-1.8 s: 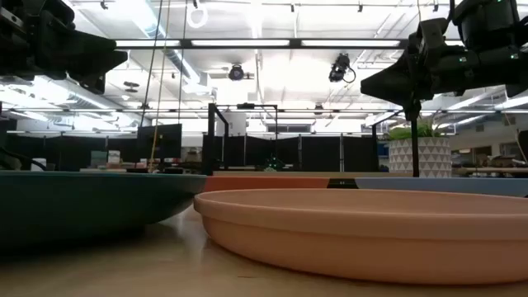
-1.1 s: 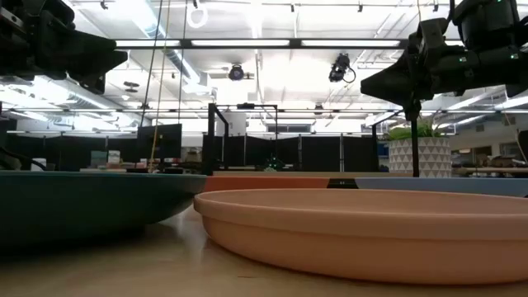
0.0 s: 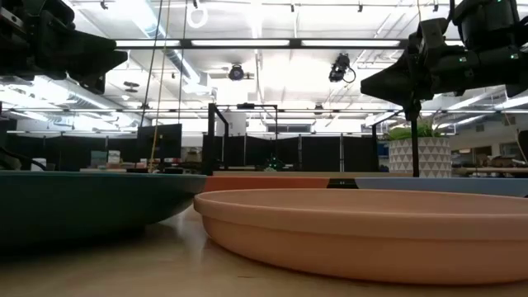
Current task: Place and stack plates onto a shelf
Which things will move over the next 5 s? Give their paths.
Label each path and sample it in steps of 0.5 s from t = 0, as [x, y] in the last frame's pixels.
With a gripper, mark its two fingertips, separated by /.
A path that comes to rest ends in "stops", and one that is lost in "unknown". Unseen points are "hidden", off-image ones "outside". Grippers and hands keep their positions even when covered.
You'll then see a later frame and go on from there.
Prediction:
blue plate: [448, 192] [448, 192] [448, 192] [448, 192] [448, 192] [429, 177] [391, 144] [357, 131] [358, 157] [359, 163] [359, 163]
red-orange plate: [255, 190] [255, 190] [255, 190] [255, 190] [255, 190] [255, 190] [244, 190] [227, 190] stops
robot's left gripper: [126, 57]/[115, 47] [126, 40]/[115, 28] [124, 22]/[113, 9] [125, 25]/[114, 12] [130, 42]/[117, 25] [130, 43]/[117, 26] [130, 46]/[117, 29] [130, 46]/[117, 29] [130, 48]/[117, 31] [130, 54]/[117, 38] [130, 54]/[117, 37]
robot's right gripper: [360, 84]/[360, 89] [359, 74]/[359, 80] [361, 98]/[360, 103] [395, 142]/[391, 144] [459, 186]/[440, 181] [477, 204]/[471, 202] [406, 127]/[405, 126] [368, 132]/[367, 131] [359, 167]/[358, 166] [362, 171]/[361, 168] [343, 149]/[340, 144]

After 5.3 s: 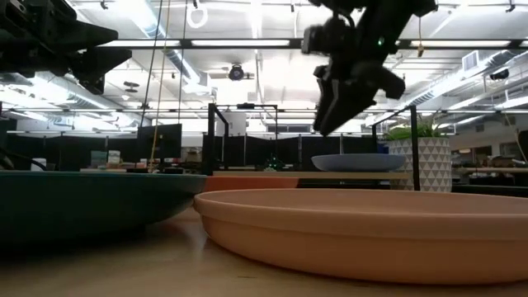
red-orange plate: [227, 190] [227, 190] [227, 190] [227, 190] [227, 190] [227, 190] [221, 181] [217, 166] [228, 140] [239, 115] [251, 101]
robot's left gripper: [130, 54]/[117, 37] [131, 53]/[119, 37] [138, 52]/[126, 40] [156, 91]/[144, 85] [172, 133]/[152, 139] [167, 165]/[149, 174] [165, 181]/[147, 191] [157, 187]/[157, 187] [171, 149]/[170, 149] [176, 121]/[175, 121] [184, 104]/[182, 104]
robot's right gripper: [322, 134]/[315, 130] [286, 93]/[279, 91] [276, 90]/[274, 91] [293, 116]/[290, 114] [314, 124]/[312, 120] [331, 134]/[328, 130] [331, 134]/[328, 129] [331, 134]/[328, 130] [321, 112]/[317, 100] [308, 97]/[299, 83] [312, 102]/[306, 95]

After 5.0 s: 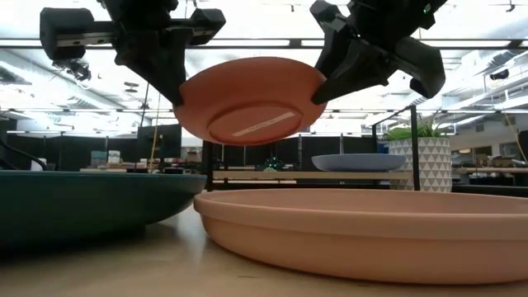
red-orange plate: [251, 101] [262, 99] [276, 111] [304, 107] [338, 122] [358, 139] [359, 148] [359, 154] stops
robot's left gripper: [184, 104]/[182, 104] [206, 93]/[195, 98] [215, 65]/[203, 73] [188, 60]/[182, 63] [182, 57]/[178, 55] [183, 57]/[179, 55] [184, 59]/[181, 57] [184, 59]/[181, 57] [179, 65]/[173, 61] [135, 142]/[127, 137] [142, 172]/[143, 176]
robot's right gripper: [312, 102]/[306, 95] [311, 100]/[307, 96] [322, 110]/[318, 107] [336, 101]/[333, 97] [353, 121]/[352, 118] [367, 140]/[366, 137] [367, 152]/[366, 149] [356, 145]/[353, 138] [356, 139]/[352, 131] [342, 122]/[338, 116] [333, 117]/[329, 111]

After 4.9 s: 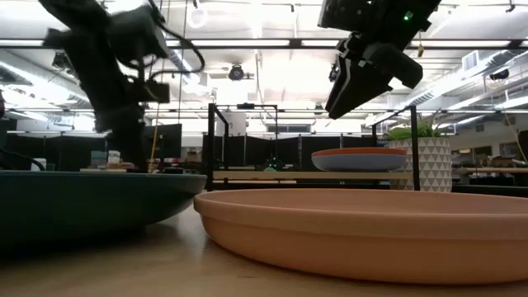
beige plate: hidden hidden [137, 170] [154, 126] [214, 80] [222, 86] [230, 91] [241, 94] [257, 92] [273, 91] [273, 104]
robot's left gripper: [144, 165]/[145, 169] [136, 187]/[136, 191] [138, 163]/[138, 163] [129, 86]/[128, 86] [165, 46]/[164, 45] [182, 64]/[181, 64] [178, 74]/[177, 74] [185, 69]/[184, 68] [209, 71]/[209, 71] [222, 63]/[212, 61] [199, 72]/[190, 75]
robot's right gripper: [333, 117]/[329, 111] [337, 128]/[333, 122] [337, 129]/[332, 122] [332, 123]/[327, 116] [300, 76]/[293, 66] [296, 82]/[287, 73] [302, 61]/[294, 55] [307, 71]/[298, 66] [312, 87]/[306, 84] [310, 90]/[308, 89] [293, 102]/[292, 101]

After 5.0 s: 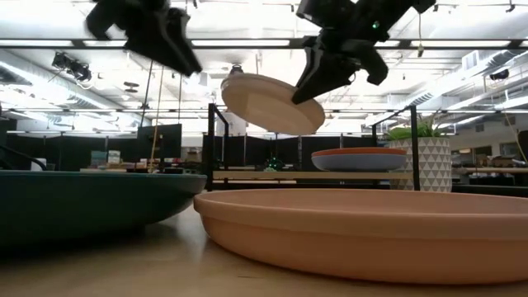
beige plate: [273, 104] [267, 105] [261, 148] [262, 158] [261, 166] stops
robot's left gripper: [199, 72]/[190, 75] [181, 75]/[173, 77] [168, 77]/[160, 78] [168, 77]/[161, 77] [167, 78]/[160, 77] [165, 84]/[158, 79] [176, 91]/[173, 87] [172, 95]/[168, 92] [166, 98]/[161, 94] stops
robot's right gripper: [293, 102]/[292, 101] [279, 104]/[279, 103] [272, 141]/[271, 140] [269, 153]/[269, 152] [276, 139]/[275, 135] [281, 150]/[278, 145] [268, 160]/[268, 158] [267, 166]/[268, 164] [299, 177]/[298, 175] [352, 185]/[350, 181] [365, 175]/[363, 172]

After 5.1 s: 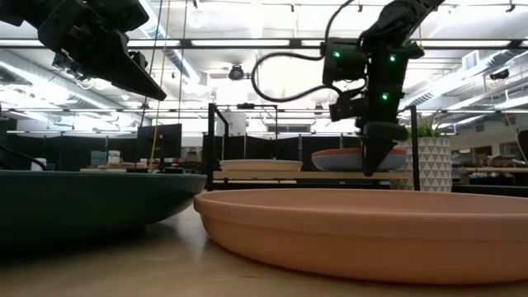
pink plate: hidden hidden hidden hidden hidden hidden hidden hidden hidden [147, 130] [189, 110]
robot's left gripper: [164, 97]/[158, 93] [164, 97]/[158, 93] [163, 97]/[156, 91] [133, 130]/[123, 122] [114, 175]/[121, 170] [88, 157]/[100, 156] [87, 181]/[100, 182] [98, 188]/[102, 189] [93, 184]/[93, 184] [140, 88]/[140, 88] [171, 79]/[171, 79]
robot's right gripper: [369, 176]/[368, 173] [378, 178]/[376, 175] [383, 161]/[379, 162] [366, 144]/[365, 139] [338, 150]/[340, 144] [331, 153]/[333, 146] [315, 146]/[318, 140] [309, 142]/[311, 138] [310, 144]/[311, 139] [305, 142]/[303, 138] [305, 127]/[302, 119]

